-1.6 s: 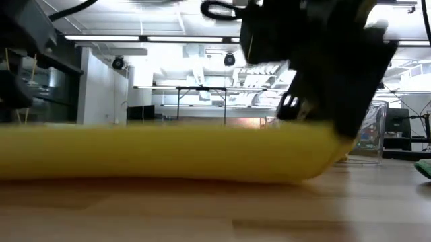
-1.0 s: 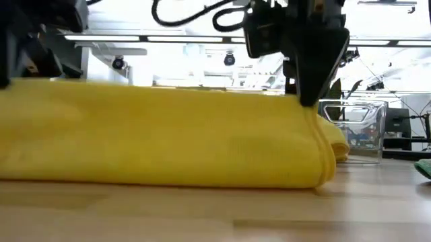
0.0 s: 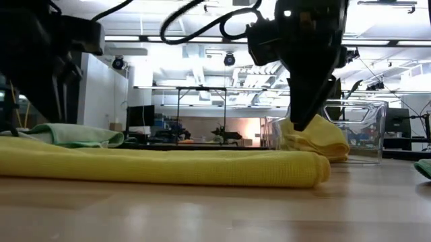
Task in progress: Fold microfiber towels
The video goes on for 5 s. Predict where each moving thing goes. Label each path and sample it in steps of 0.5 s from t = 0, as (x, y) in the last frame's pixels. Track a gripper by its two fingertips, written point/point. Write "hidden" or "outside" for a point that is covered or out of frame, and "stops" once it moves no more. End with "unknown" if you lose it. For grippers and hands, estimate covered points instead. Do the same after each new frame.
yellow microfiber towel: (154, 166) (154, 166) (154, 166) (154, 166) (154, 166) (154, 166) (150, 165) (208, 157) (225, 153) (242, 148) (234, 144)
robot's left gripper: (61, 111)/(57, 110) (67, 89)/(50, 82) (55, 58)/(37, 37) outside (5, 142)/(19, 125) (8, 150)/(22, 133) (13, 161)/(28, 142) (73, 132)/(84, 113) (138, 91)/(137, 78) (127, 148)/(127, 148) (135, 163)/(135, 163)
robot's right gripper: (293, 123)/(296, 130) (297, 91)/(292, 106) (331, 96)/(342, 132) (306, 99)/(334, 134) (294, 143)/(333, 174) (264, 152)/(303, 184) (261, 157)/(283, 176) (338, 130)/(339, 130) (326, 109)/(326, 109) (320, 102)/(320, 102) (277, 78)/(277, 78)

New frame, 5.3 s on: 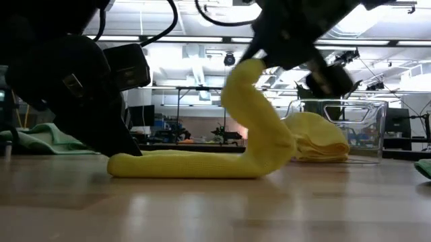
yellow microfiber towel: (221, 141) (209, 145) (199, 145) (193, 148) (189, 151) (189, 153) (189, 153) (189, 153) (189, 153) (187, 151) (185, 125)
robot's left gripper: (142, 162)/(142, 162) (142, 162)/(142, 162) (143, 161)/(143, 161) (144, 160)/(144, 160) (132, 109)/(132, 109) (137, 70)/(136, 67) (128, 104)/(124, 96) (120, 111)/(115, 103) (110, 166)/(103, 165) (129, 164)/(124, 164) (54, 112)/(38, 102)
robot's right gripper: (232, 77)/(232, 77) (181, 77)/(181, 77) (182, 104)/(183, 104) (156, 57)/(178, 92) (202, 54)/(224, 84) (263, 86)/(292, 108) (260, 117)/(292, 139) (260, 116)/(287, 145) (235, 143)/(262, 172) (206, 138)/(230, 169) (214, 112)/(215, 113)

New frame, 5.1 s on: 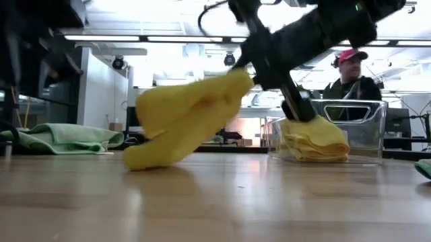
yellow microfiber towel: (185, 120) (185, 78) (228, 46) (300, 20) (308, 56) (296, 55) (309, 63) (321, 71) (330, 85) (319, 107) (316, 115)
robot's left gripper: (37, 86)/(19, 73) (89, 27)/(84, 13) (90, 25)/(85, 12) (96, 26)/(92, 14) (96, 25)/(90, 15) (104, 26)/(99, 19) (112, 32)/(110, 26) (114, 36)/(112, 30) stops
robot's right gripper: (212, 92)/(212, 92) (210, 66)/(210, 66) (240, 7)/(240, 7) (304, 10)/(304, 10) (315, 37)/(315, 37) (306, 36)/(306, 36) (316, 17)/(316, 17) (352, 23)/(352, 23) (333, 62)/(333, 62) (322, 91)/(322, 91) (316, 97)/(316, 97)

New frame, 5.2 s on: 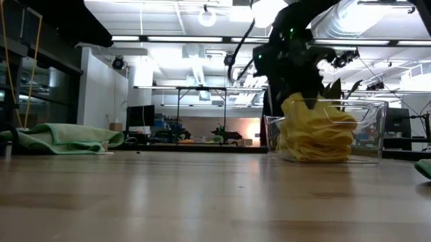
robot's left gripper: (113, 36)/(112, 30) (113, 36)/(112, 30) (113, 36)/(112, 30) (114, 36)/(113, 30) (114, 37)/(113, 31) (111, 36)/(108, 29) (122, 1)/outside outside outside outside outside
robot's right gripper: (310, 111)/(310, 111) (304, 135)/(304, 135) (300, 135)/(300, 136) (302, 120)/(297, 124) (278, 87)/(279, 91) (237, 60)/(239, 70) outside/(219, 13) outside/(218, 2) outside/(274, 15) outside outside

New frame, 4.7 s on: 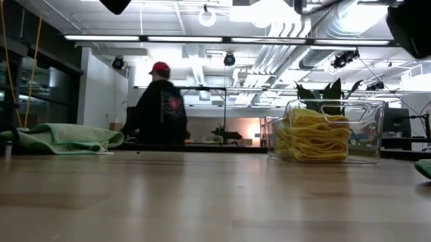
green microfiber towel: (425, 168) (424, 169) (347, 172) (346, 172) (346, 172) (346, 172) (312, 161) (226, 132) (137, 113) (100, 132) (81, 152)
robot's left gripper: outside (93, 8)/outside (48, 26)/(24, 10) (121, 51)/(115, 42) (193, 122)/(201, 107) (201, 161)/(217, 140) (210, 152)/(212, 149) (181, 42)/(181, 42) outside outside outside
robot's right gripper: outside outside (208, 144)/(229, 163) (194, 6)/(203, 33) outside outside outside/(243, 3) outside/(242, 1) outside outside/(228, 11) (193, 69)/(197, 77)

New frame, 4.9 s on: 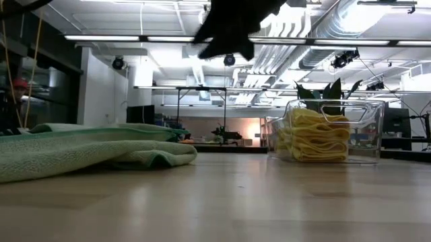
green microfiber towel: (81, 152) (81, 152) (80, 152) (79, 152) (79, 153) (79, 153) (79, 153) (79, 153) (83, 146) (86, 128) (84, 93)
robot's right gripper: (193, 45)/(199, 58) (187, 129)/(188, 129) (177, 139)/(181, 139) (169, 109)/(177, 107) (159, 94)/(159, 95) (171, 139)/(167, 135) (177, 139)/(171, 135) (171, 136)/(167, 130) (167, 145)/(163, 138) (168, 101)/(168, 101) (209, 29)/(209, 29)

